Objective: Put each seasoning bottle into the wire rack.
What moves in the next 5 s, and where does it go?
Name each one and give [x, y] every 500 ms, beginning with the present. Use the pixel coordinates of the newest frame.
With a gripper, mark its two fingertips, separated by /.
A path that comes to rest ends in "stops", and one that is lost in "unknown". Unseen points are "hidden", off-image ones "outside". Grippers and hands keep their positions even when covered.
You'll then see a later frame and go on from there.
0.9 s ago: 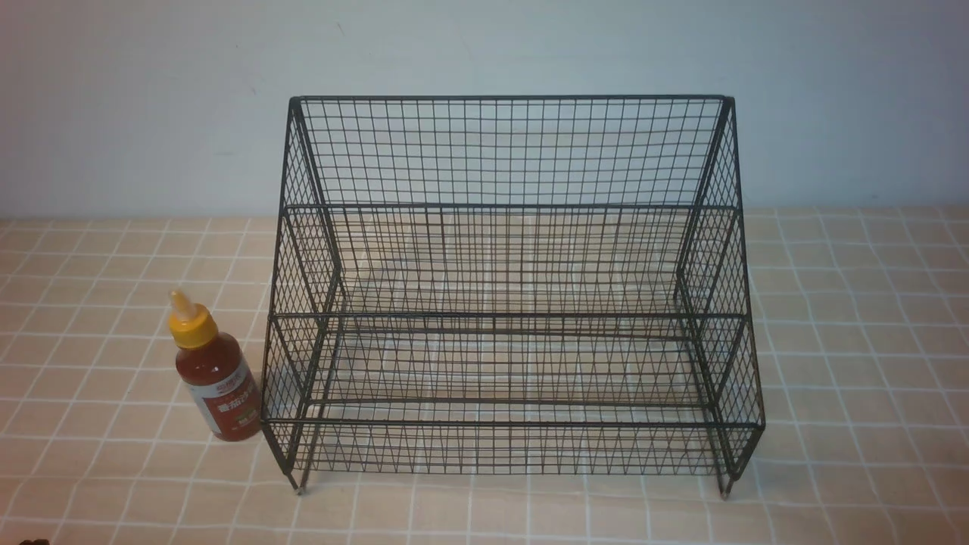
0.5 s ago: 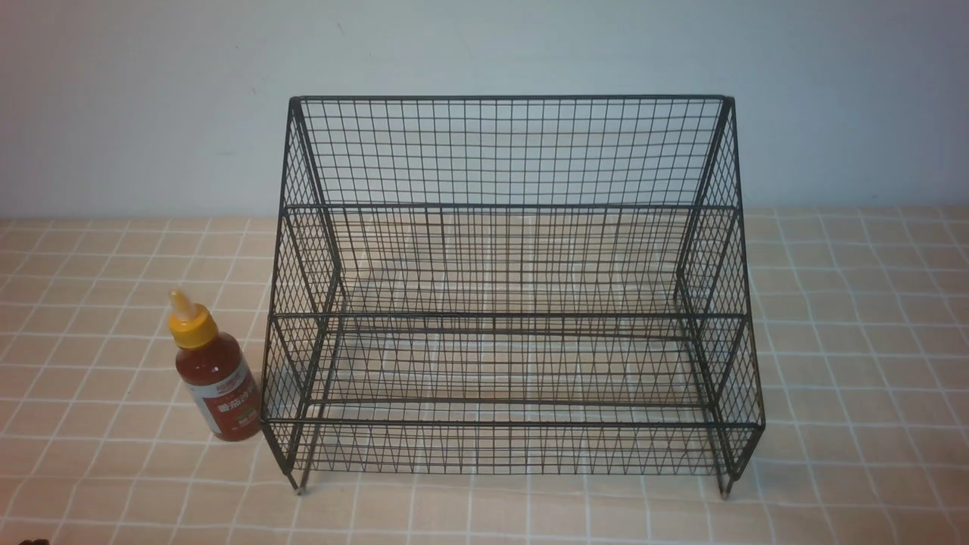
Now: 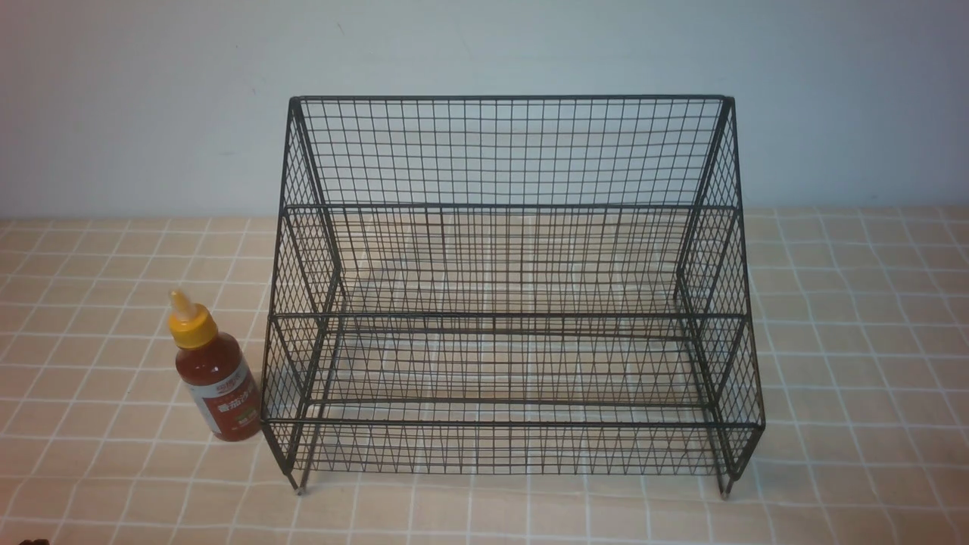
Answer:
red sauce bottle with yellow cap: [215, 375] [215, 375] [215, 375] [196, 357] [177, 338] [171, 321] [216, 313] [340, 323] [380, 362] [392, 380] [389, 381]
black robot gripper: [26, 542]/[39, 540] [13, 437]/[35, 439] [0, 332]/[30, 338] [36, 298]/[74, 305] [71, 264]/[118, 272] [106, 228]/[161, 238] [139, 180]/[200, 200] [301, 213]/[344, 236] [358, 260]/[394, 284] [363, 275]/[404, 298] [284, 264]/[338, 290]

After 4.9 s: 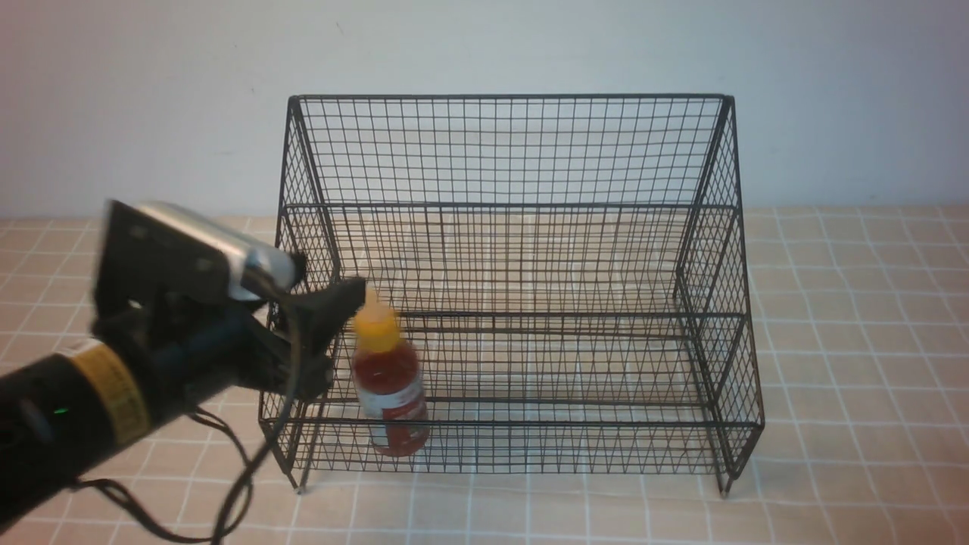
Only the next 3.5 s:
black robot gripper: [300, 262]/[360, 289] [219, 275]/[248, 293] [238, 336]/[257, 353] [192, 271]/[217, 300] outside [3, 465]/[20, 471] [28, 510]/[45, 513] [44, 540]/[62, 540]

